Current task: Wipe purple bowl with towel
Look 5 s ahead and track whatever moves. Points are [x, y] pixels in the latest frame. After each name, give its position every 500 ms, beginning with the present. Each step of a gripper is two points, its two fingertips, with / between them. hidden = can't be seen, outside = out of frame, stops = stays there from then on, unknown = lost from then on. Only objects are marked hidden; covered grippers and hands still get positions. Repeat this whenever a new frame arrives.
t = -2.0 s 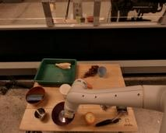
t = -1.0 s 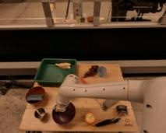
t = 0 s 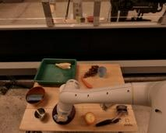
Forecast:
small gray towel: [60, 117] [64, 113] [67, 109] [64, 110] [60, 113] [62, 117] [68, 116] [68, 112] [66, 108] [63, 110] [61, 114]
robot's right gripper: [60, 116]/[60, 118] [68, 115]/[68, 116] [67, 107]/[68, 108] [63, 106]/[63, 107] [57, 112]/[58, 113] [61, 115]/[62, 117] [68, 115]/[68, 116] [69, 110]/[69, 111] [66, 106]/[66, 107] [61, 108]/[61, 109] [60, 113]/[60, 114]

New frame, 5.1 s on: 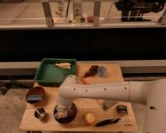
small gray towel: [61, 114] [63, 117] [67, 115] [70, 112] [70, 108] stops
robot's right gripper: [60, 113]/[61, 114] [63, 115]/[63, 116] [67, 114]/[68, 115] [70, 110]/[70, 111] [70, 106]/[71, 107] stops

